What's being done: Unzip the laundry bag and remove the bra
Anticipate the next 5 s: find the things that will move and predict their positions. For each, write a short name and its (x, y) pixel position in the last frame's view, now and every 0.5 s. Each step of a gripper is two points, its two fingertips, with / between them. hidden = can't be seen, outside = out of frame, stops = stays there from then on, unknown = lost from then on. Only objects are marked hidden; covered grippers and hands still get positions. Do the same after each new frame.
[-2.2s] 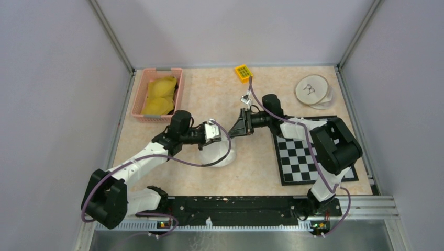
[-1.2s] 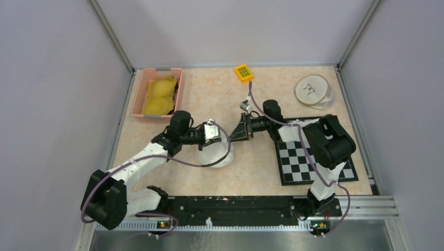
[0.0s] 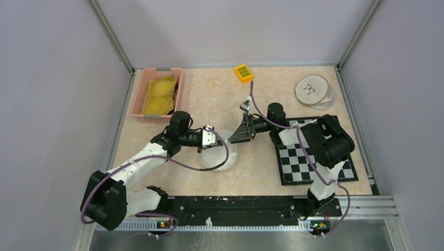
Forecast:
robot's left gripper: (223, 144)/(223, 144) (223, 144)/(223, 145) (225, 142)/(224, 151) (227, 142)/(227, 153) (226, 147)/(226, 147) (227, 150)/(227, 150) (226, 152)/(226, 152) (225, 155)/(225, 155) (226, 154)/(226, 154) stops
robot's right gripper: (229, 140)/(229, 141) (229, 144)/(229, 146) (230, 146)/(231, 147) (230, 146)/(231, 148) (232, 148)/(232, 148) (232, 152)/(232, 152) (230, 152)/(231, 150) (229, 158)/(230, 155) (234, 163)/(233, 156) (235, 162)/(233, 154) (234, 159)/(233, 151)

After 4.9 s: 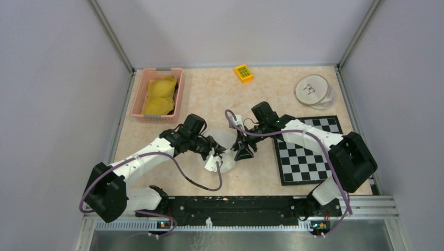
robot's right gripper: (234, 159)/(233, 151) (235, 161)/(233, 153) (234, 162)/(233, 156) (233, 159)/(233, 155) (232, 155)/(232, 155) (231, 153)/(231, 153) (236, 147)/(236, 147) (232, 153)/(233, 149) (230, 149)/(231, 147) (230, 152)/(231, 150) (227, 152)/(228, 150)

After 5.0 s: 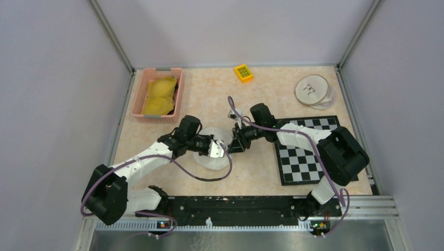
robot's right gripper: (227, 152)/(228, 150) (228, 148)/(228, 148) (231, 143)/(231, 143) (230, 149)/(232, 145) (237, 142)/(240, 138) (242, 136)/(245, 132) (246, 123)/(249, 120) (230, 151)/(231, 149) (227, 147)/(229, 145) (226, 145)/(227, 144) (226, 142)/(226, 142)

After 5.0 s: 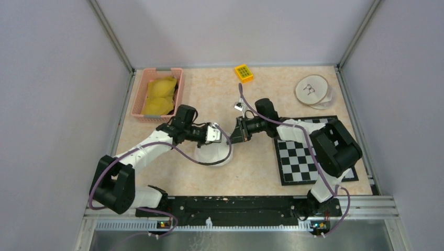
white mesh laundry bag: (214, 146) (212, 146) (212, 146) (211, 147) (213, 145) (219, 140) (220, 137) (218, 136) (217, 133) stops
robot's left gripper: (221, 141)/(221, 141) (219, 141)/(219, 141) (220, 133)/(217, 147) (218, 132)/(220, 144) (225, 146)/(225, 147) (231, 135)/(231, 135) (223, 146)/(223, 146) (217, 149)/(217, 149) (216, 139)/(215, 147) (214, 123)/(219, 143) (219, 131)/(222, 149)
robot's right gripper: (227, 142)/(227, 142) (232, 141)/(232, 141) (231, 143)/(231, 143) (229, 147)/(229, 147) (229, 147)/(229, 147) (236, 137)/(236, 137) (238, 142)/(238, 142) (237, 145)/(237, 145) (235, 140)/(235, 140) (230, 141)/(230, 141) (229, 142)/(229, 142)

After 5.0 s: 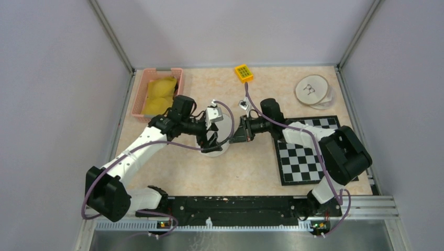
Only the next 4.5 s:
white mesh laundry bag: (214, 135) (214, 134) (214, 134) (216, 131) (222, 129) (221, 128) (221, 128) stops
robot's left gripper: (219, 131)/(222, 149) (220, 137)/(222, 147) (220, 142)/(220, 142) (217, 141)/(217, 141) (217, 135)/(218, 140) (223, 130)/(224, 141) (223, 137)/(223, 137) (219, 137)/(219, 137) (215, 133)/(215, 133) (223, 123)/(224, 133)
robot's right gripper: (229, 141)/(229, 141) (227, 143)/(227, 143) (228, 142)/(228, 142) (234, 135)/(234, 135) (236, 134)/(236, 134) (232, 137)/(232, 137) (232, 137)/(232, 137) (238, 135)/(238, 135) stops

